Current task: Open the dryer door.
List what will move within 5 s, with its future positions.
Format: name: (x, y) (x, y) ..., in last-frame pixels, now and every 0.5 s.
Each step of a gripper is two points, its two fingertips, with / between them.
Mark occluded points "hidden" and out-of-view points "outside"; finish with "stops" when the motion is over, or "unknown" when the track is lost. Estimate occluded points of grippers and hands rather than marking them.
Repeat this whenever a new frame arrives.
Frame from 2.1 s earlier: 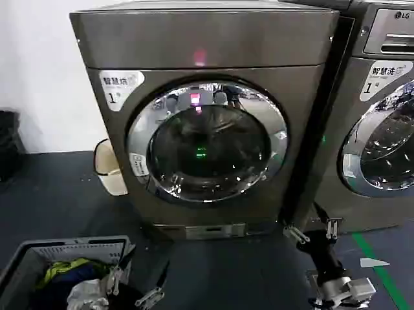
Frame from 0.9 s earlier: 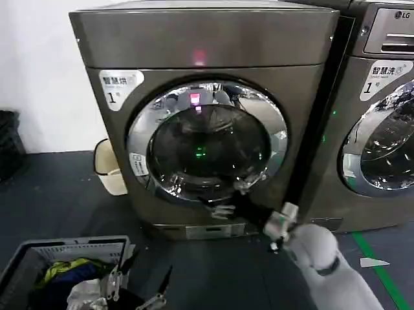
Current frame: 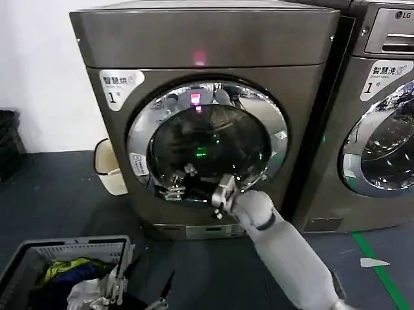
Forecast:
round chrome-rimmed glass dryer door: (208, 142) (208, 142) (208, 142) (207, 145) (205, 154) (207, 162) (210, 172) (219, 185) (227, 195) (234, 197) (260, 203)
robot's left gripper: (147, 261)/(175, 276) (150, 264)/(178, 280) (149, 264)/(177, 279) (140, 264)/(166, 278) (110, 249)/(137, 259) (79, 224)/(107, 232) (83, 214)/(109, 223) (97, 204)/(119, 214) (125, 199)/(144, 213) (163, 212)/(178, 232) (193, 219)/(208, 242)
robot's right gripper: (145, 183)/(159, 162) (137, 179)/(151, 160) (129, 178)/(143, 160) (128, 195)/(139, 173) (128, 217)/(136, 191) (140, 236)/(145, 208) (158, 259)/(160, 227) (184, 298)/(177, 261) (210, 301)/(201, 264) (257, 243)/(257, 215) (327, 201)/(342, 184)

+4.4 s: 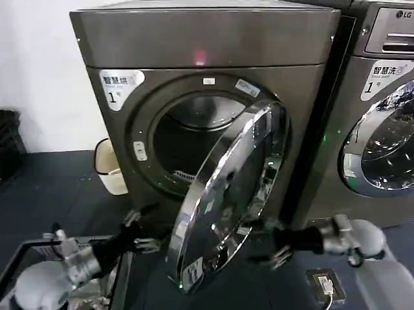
round chrome-rimmed glass dryer door: (228, 196) (255, 202) (281, 207) (307, 207) (332, 204) (358, 200) (367, 187) (369, 174) (368, 169) stops
robot's left gripper: (155, 209)/(171, 228) (186, 217)/(201, 239) (219, 228)/(232, 255) (257, 235)/(270, 264) (293, 225)/(308, 252) (305, 215)/(324, 239) (328, 208)/(348, 231) (332, 192)/(353, 213) (328, 182)/(349, 202) (323, 180)/(346, 202) (261, 192)/(279, 217)
robot's right gripper: (246, 256)/(243, 226) (312, 205)/(323, 186) outside outside outside outside outside outside outside outside outside

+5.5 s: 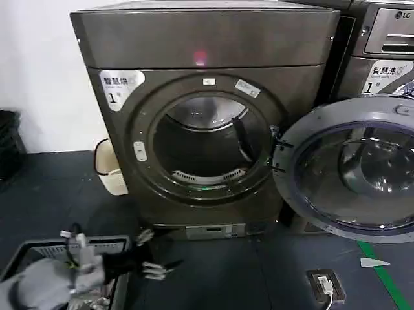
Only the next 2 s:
robot's left gripper: (186, 233)/(197, 260) (125, 257)/(130, 285) (72, 280)/outside (46, 287)/outside (31, 287)/outside

